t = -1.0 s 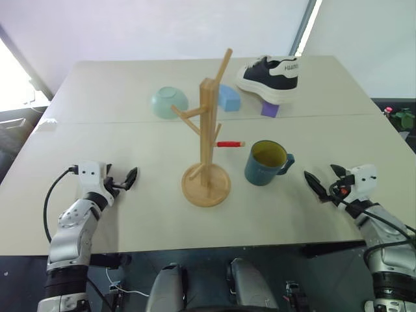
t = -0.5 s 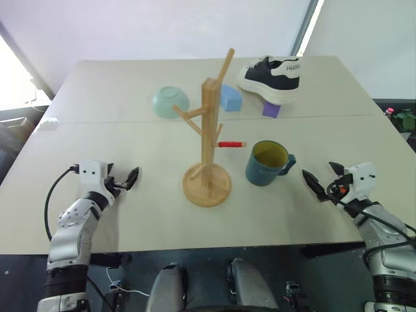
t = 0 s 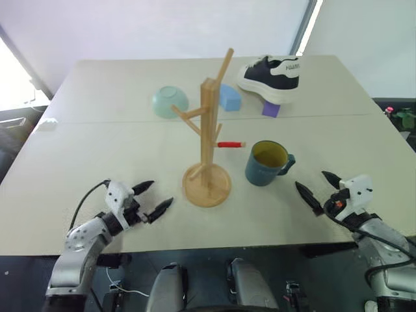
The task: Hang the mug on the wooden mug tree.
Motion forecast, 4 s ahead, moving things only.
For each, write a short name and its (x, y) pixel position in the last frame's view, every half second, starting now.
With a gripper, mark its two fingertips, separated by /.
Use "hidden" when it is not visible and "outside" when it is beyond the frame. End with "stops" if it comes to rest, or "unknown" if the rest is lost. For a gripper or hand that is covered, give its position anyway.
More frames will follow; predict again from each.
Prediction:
teal mug with yellow-green interior: (268, 162) (268, 162) (266, 162) (272, 166) (255, 175) (242, 174) (232, 168) (226, 171) (223, 170)
left gripper: (155, 181)/(174, 198) (178, 192)/(192, 219) (181, 194)/(194, 222) (180, 192)/(194, 220) (181, 185)/(194, 213) (181, 172)/(194, 200) (182, 161)/(194, 190) (182, 159)/(195, 189) (149, 155)/(169, 170)
right gripper: (295, 181)/(322, 171) (280, 170)/(305, 160) (281, 166)/(300, 160) (286, 166)/(292, 162) (270, 155)/(274, 151) (256, 151)/(259, 146) (247, 144)/(250, 139) (237, 150)/(246, 125) (267, 146)/(283, 132)

